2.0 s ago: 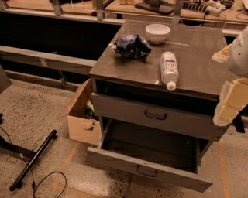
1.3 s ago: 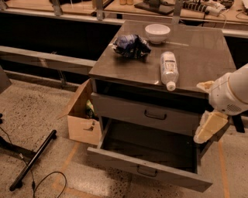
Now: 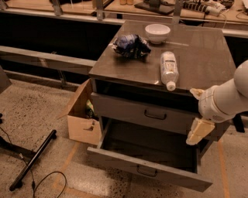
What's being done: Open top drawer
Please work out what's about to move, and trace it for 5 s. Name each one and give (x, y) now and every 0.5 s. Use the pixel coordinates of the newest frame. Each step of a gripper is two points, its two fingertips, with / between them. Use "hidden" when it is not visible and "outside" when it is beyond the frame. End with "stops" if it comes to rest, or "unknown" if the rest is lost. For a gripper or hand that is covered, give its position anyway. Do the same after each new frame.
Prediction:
grey top drawer: (160, 111) (160, 111) (160, 111) (160, 111) (160, 111) (160, 112) (160, 114) (159, 116) (159, 119) (158, 121) (158, 121)
robot gripper with yellow fingers: (191, 90)/(189, 143) (186, 95)/(187, 144) (182, 99)/(184, 145) (180, 103)/(182, 142) (179, 106)/(180, 138) (178, 110)/(178, 135) (178, 113)/(178, 133) (178, 117)/(179, 131) (181, 119)/(182, 136) (185, 113)/(189, 145) (185, 108)/(189, 142)

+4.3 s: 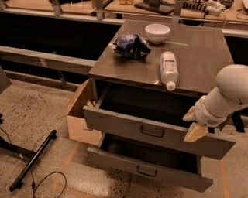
grey top drawer: (158, 120) (158, 121) (158, 121) (158, 121) (158, 121) (158, 121) (158, 121) (157, 125) (156, 131) (155, 138) (154, 142)
robot gripper with yellow fingers: (184, 119)/(186, 140) (186, 107)/(190, 145) (185, 110)/(186, 134) (186, 115)/(185, 122) (187, 116)/(187, 120) (188, 120)/(188, 123) (191, 125)/(191, 128) (195, 133)/(195, 137) (202, 148)/(202, 152) (209, 163)/(209, 167) (217, 164)/(217, 168)

